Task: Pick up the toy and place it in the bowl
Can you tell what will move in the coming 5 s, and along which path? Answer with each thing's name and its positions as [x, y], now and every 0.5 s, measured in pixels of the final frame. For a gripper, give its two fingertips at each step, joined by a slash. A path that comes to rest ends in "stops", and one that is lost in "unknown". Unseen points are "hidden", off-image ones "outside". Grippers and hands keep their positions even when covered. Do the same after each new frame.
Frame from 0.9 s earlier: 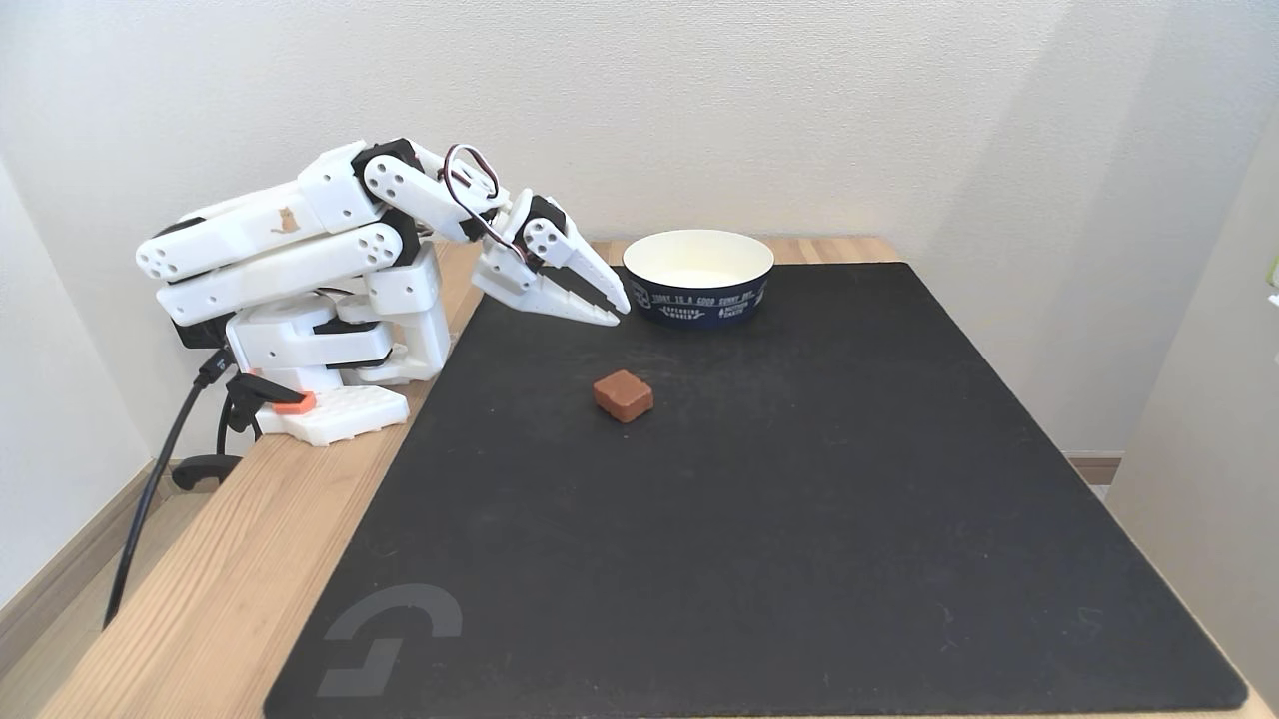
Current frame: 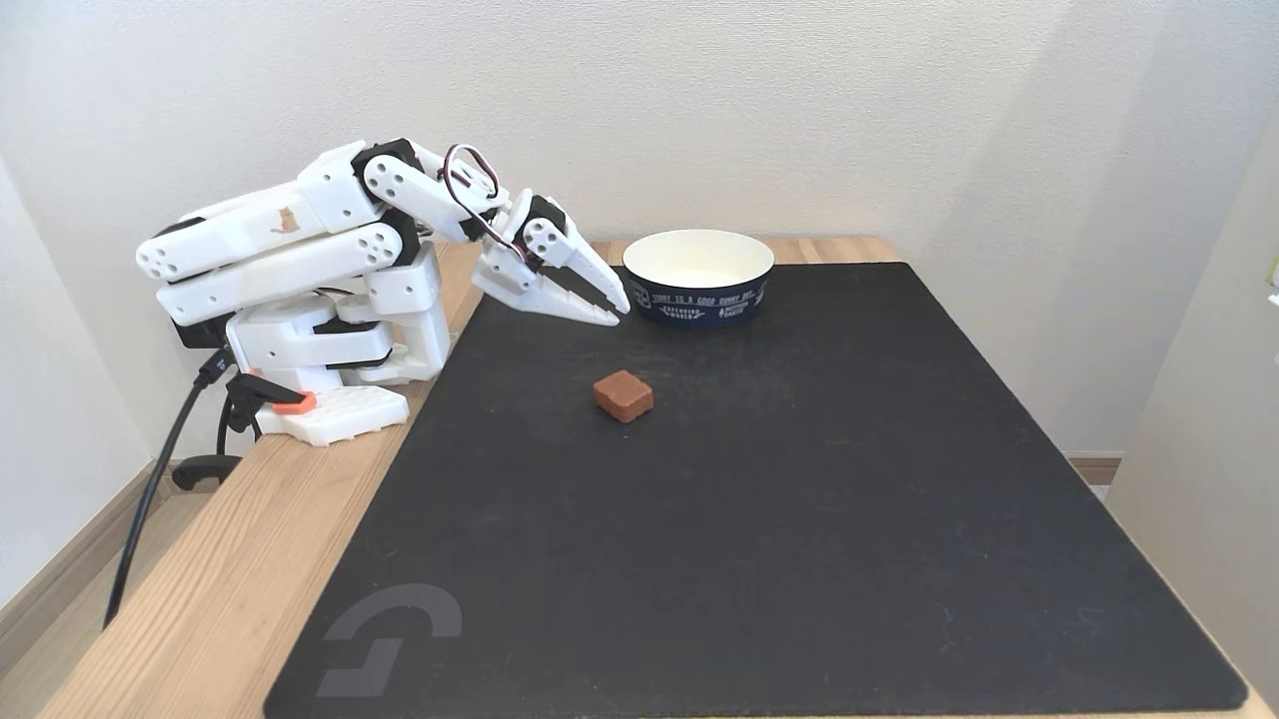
brown toy block: [624, 395] [624, 395] [624, 395] [624, 395] [624, 395] [624, 395] [625, 395] [638, 359] [667, 268] [707, 211] [706, 258]
white robot gripper: [618, 322]/[627, 310] [618, 322]/[627, 310] [610, 320]/[645, 281] [588, 342]/[649, 292] [568, 382]/[638, 348] [579, 398]/[644, 363] [591, 414]/[650, 378] [614, 387]/[664, 351] [655, 295]/[691, 260] [702, 236]/[727, 199] [707, 261]/[736, 207]

